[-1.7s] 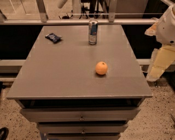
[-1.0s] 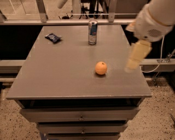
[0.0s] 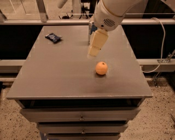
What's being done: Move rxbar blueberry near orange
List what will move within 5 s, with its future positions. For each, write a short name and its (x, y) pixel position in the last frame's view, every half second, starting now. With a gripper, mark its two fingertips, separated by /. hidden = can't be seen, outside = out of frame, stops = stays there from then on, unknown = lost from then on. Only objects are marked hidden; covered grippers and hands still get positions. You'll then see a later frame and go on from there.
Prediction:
dark blue snack bar: (53, 38) (53, 38) (53, 38) (53, 38) (53, 38) (53, 38) (55, 37) (57, 37) (56, 38) (56, 37) (54, 34)
robot gripper with yellow fingers: (91, 58)/(91, 21) (81, 51)/(85, 16) (67, 45)/(74, 13) (51, 39)/(60, 12) (39, 40)/(50, 15) (32, 45)/(45, 21) (36, 46)/(50, 24) (41, 46)/(54, 27) (48, 43)/(55, 31) (51, 39)/(55, 33) (51, 34)/(53, 31)

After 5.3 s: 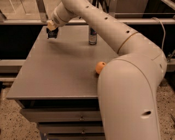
dark blue snack bar: (52, 32) (55, 33) (68, 37) (85, 43) (98, 48) (105, 53) (109, 57) (110, 61) (109, 64) (110, 68) (109, 69)
robot gripper with yellow fingers: (50, 30)/(52, 28) (53, 30)/(55, 28) (66, 34)/(67, 32) (83, 40)/(85, 38) (96, 45)/(97, 43) (103, 50)/(105, 48) (108, 54)/(109, 52) (110, 58)/(111, 56) (110, 62)/(111, 59) (109, 65)/(111, 59) (109, 69)/(114, 56)

